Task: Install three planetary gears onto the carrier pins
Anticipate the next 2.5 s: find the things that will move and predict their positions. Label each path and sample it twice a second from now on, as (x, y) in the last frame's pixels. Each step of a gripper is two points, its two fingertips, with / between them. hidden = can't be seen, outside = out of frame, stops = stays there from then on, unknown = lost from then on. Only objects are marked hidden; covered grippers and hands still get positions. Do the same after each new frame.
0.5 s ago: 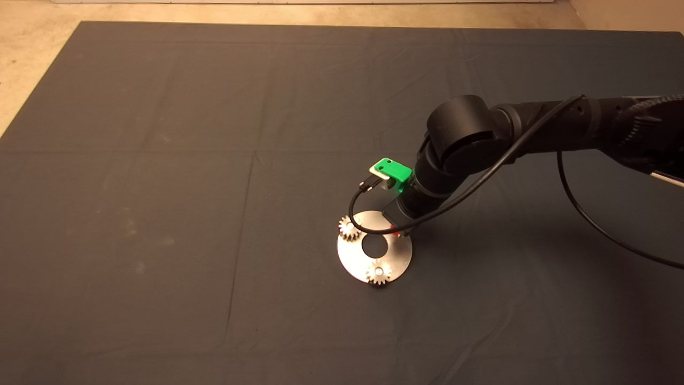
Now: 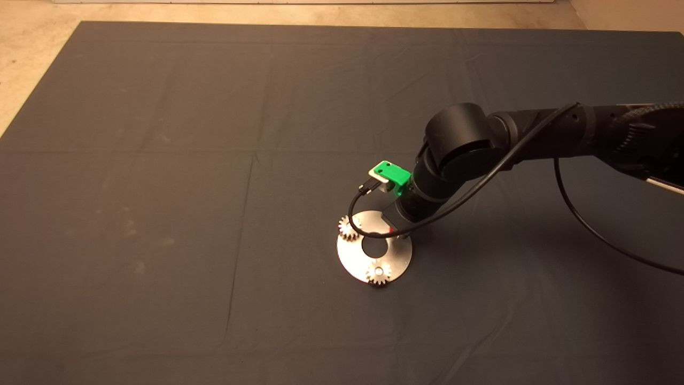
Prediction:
robot's right gripper: (394, 230)/(406, 219) (393, 229)/(406, 218) (392, 228)/(406, 216) (389, 232)/(405, 217) (396, 218)/(418, 198) (554, 251)/(592, 242)

